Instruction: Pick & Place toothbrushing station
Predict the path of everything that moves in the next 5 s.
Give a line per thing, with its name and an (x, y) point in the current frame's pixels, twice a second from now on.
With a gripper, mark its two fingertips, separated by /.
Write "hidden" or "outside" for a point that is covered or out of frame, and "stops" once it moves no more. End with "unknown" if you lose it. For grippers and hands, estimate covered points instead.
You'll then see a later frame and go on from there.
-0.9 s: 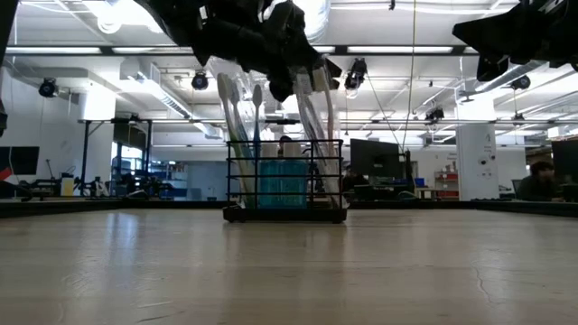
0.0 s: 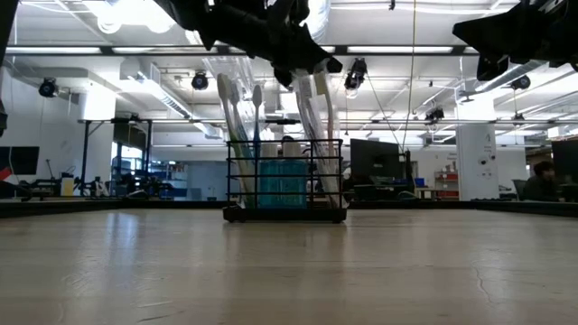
robot's left gripper: (337, 63)/(337, 62) (346, 80)/(346, 80) (353, 98)/(353, 97) (360, 82)/(358, 70) (356, 51)/(353, 33) outside (171, 20)/(171, 19) (147, 53)/(147, 53) (143, 84)/(143, 84) (142, 85)/(142, 85) (143, 89)/(143, 89)
robot's right gripper: (454, 29)/(454, 29) (452, 31)/(452, 31) (452, 32)/(452, 32) (452, 33)/(452, 33) (452, 33)/(452, 33) (451, 36)/(451, 36) (455, 23)/(455, 24) (463, 35)/(463, 35) (454, 67)/(454, 67) (449, 74)/(449, 74) (445, 86)/(445, 86)

